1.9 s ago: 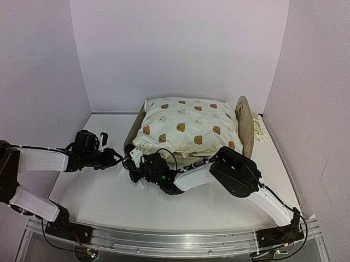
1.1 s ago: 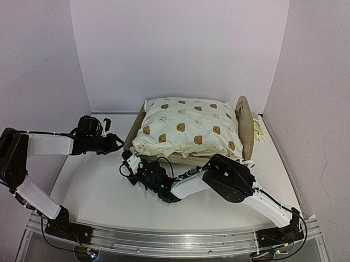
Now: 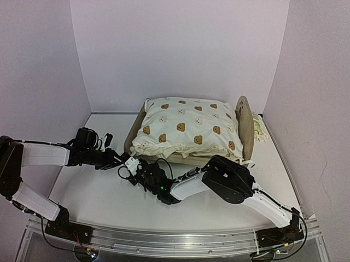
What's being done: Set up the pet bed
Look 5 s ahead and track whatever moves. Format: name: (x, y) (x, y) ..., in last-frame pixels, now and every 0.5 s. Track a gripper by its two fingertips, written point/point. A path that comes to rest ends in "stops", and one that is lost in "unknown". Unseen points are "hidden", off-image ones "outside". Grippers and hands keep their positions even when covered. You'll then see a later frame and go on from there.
robot's left gripper: (120, 163)/(124, 161) (117, 160)/(124, 157) (116, 153)/(122, 151) (115, 160)/(121, 158) (117, 162)/(122, 160) (120, 159)/(125, 158) (120, 160)/(125, 159) (122, 161)/(129, 161) (121, 156)/(128, 156) (123, 157)/(131, 158) (125, 155)/(130, 155)
robot's right gripper: (126, 160)/(126, 160) (125, 159)/(126, 158) (124, 154)/(124, 154) (127, 155)/(127, 155) (128, 157)/(129, 157) (128, 158)/(128, 158) (129, 157)/(129, 157) (128, 154)/(128, 154) (130, 153)/(130, 153) (131, 152)/(131, 152) (128, 155)/(128, 155)

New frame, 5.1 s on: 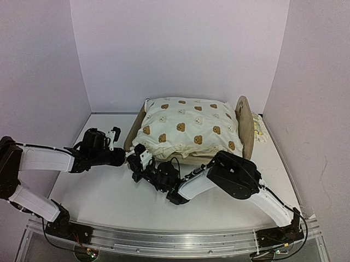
robot's left gripper: (125, 155)/(129, 155) (122, 157)/(126, 157) (121, 154)/(124, 153) (123, 153)/(123, 153) (123, 153)/(123, 153) (123, 153)/(123, 153) (122, 152)/(122, 152) (122, 151)/(122, 151) (118, 151)/(118, 151) (112, 146)/(112, 146) (107, 147)/(108, 147)
robot's right gripper: (127, 156)/(127, 156) (126, 157)/(127, 157) (125, 160)/(125, 160) (125, 163)/(128, 160) (133, 170)/(139, 165) (134, 170)/(142, 162) (132, 168)/(139, 161) (138, 163)/(139, 162) (149, 169)/(149, 169) (160, 167)/(160, 167) (171, 171)/(171, 171)

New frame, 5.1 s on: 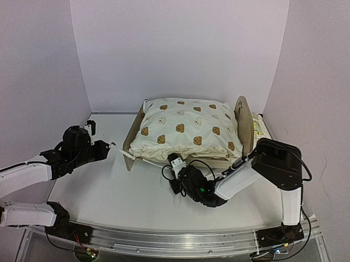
wooden pet bed frame: (189, 139) (189, 139) (189, 139) (189, 139) (187, 139) (181, 139) (172, 139) (170, 138) stops
white bear-print cushion with ties: (186, 129) (186, 129) (186, 129) (186, 129) (184, 129) (178, 129) (169, 127) (165, 126) stops
robot's left gripper: (106, 147)/(109, 146) (100, 139)/(116, 136) (99, 132)/(114, 128) (113, 143)/(124, 141) (120, 155)/(130, 154) (115, 154)/(125, 154) (101, 144)/(111, 143) (89, 136)/(106, 132) (90, 145)/(108, 141) (108, 160)/(123, 157) (118, 162)/(132, 158)
robot's right gripper: (173, 171)/(173, 171) (171, 180)/(184, 173) (203, 143)/(226, 134) (237, 114)/(257, 111) (242, 130)/(253, 129) (240, 141)/(247, 142) (203, 153)/(213, 154) (223, 128)/(242, 131) (239, 99)/(244, 108) (229, 105)/(230, 112) (216, 117)/(217, 125)

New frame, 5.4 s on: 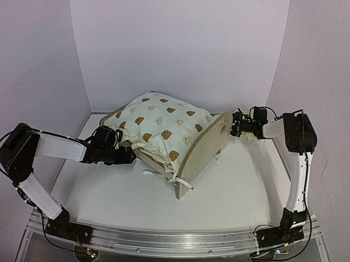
wooden pet bed frame: (169, 141) (165, 139) (163, 139) (164, 139) (165, 139) (165, 139) (164, 140) (163, 142) (165, 146) (162, 155) (161, 157)
white bear-print cushion with ties: (161, 128) (167, 125) (170, 124) (171, 124) (172, 124) (172, 124) (171, 125) (170, 128) (172, 133) (164, 145) (163, 147)
robot's left gripper: (121, 158)/(136, 156) (115, 144)/(130, 142) (108, 135)/(123, 135) (100, 129)/(119, 128) (83, 114)/(102, 109) (83, 128)/(101, 123) (83, 132)/(101, 129) (83, 132)/(101, 129) (80, 134)/(98, 131) (76, 139)/(95, 135) (77, 139)/(95, 134)
robot's right gripper: (221, 118)/(222, 126) (211, 150)/(213, 158) (202, 151)/(208, 158) (212, 147)/(226, 155) (212, 112)/(220, 126) (206, 112)/(208, 125) (205, 114)/(205, 121) (207, 113)/(208, 121) (211, 125)/(214, 134) (206, 148)/(210, 157) (205, 151)/(208, 160)

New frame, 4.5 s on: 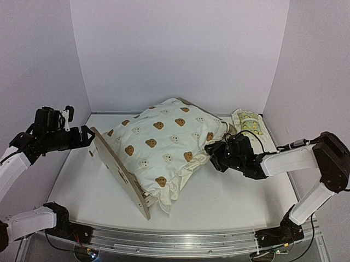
wooden pet bed frame: (162, 156) (161, 157) (171, 151) (177, 143) (176, 138) (178, 144) (179, 151) stops
white bear-print cushion with ties: (163, 146) (163, 147) (171, 143) (177, 138) (179, 136) (180, 142) (180, 148) stops
robot's left gripper: (76, 139)/(95, 135) (77, 139)/(95, 135) (94, 146)/(110, 140) (110, 131)/(125, 126) (110, 124)/(125, 121) (107, 123)/(123, 120) (104, 128)/(121, 126) (105, 132)/(122, 129) (100, 123)/(118, 119) (83, 134)/(101, 127) (81, 138)/(98, 130)
robot's right gripper: (206, 148)/(210, 157) (205, 151)/(208, 160) (211, 150)/(214, 160) (209, 151)/(211, 160) (201, 153)/(203, 163) (196, 164)/(211, 176) (199, 172)/(214, 182) (204, 182)/(214, 189) (173, 188)/(191, 188) (129, 203)/(151, 189) (124, 192)/(138, 180)

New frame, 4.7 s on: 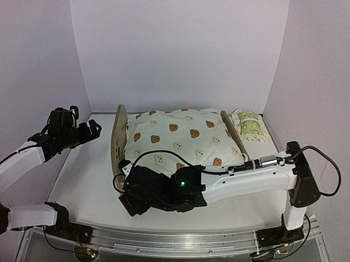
robot's left gripper: (83, 136)/(100, 128) (81, 140)/(98, 131) (84, 141)/(99, 134) (88, 139)/(101, 134) (104, 138)/(116, 137) (114, 138)/(124, 140) (134, 160)/(146, 169) (127, 153)/(141, 160) (115, 144)/(131, 151) (114, 146)/(130, 153) (128, 157)/(141, 166)
robot's right gripper: (124, 199)/(143, 185) (124, 188)/(136, 177) (132, 176)/(134, 174) (132, 160)/(132, 159) (132, 138)/(133, 138) (141, 131)/(142, 131) (142, 132)/(143, 131) (141, 136)/(142, 135) (136, 149)/(136, 148) (130, 160)/(140, 156) (155, 153)/(173, 145)

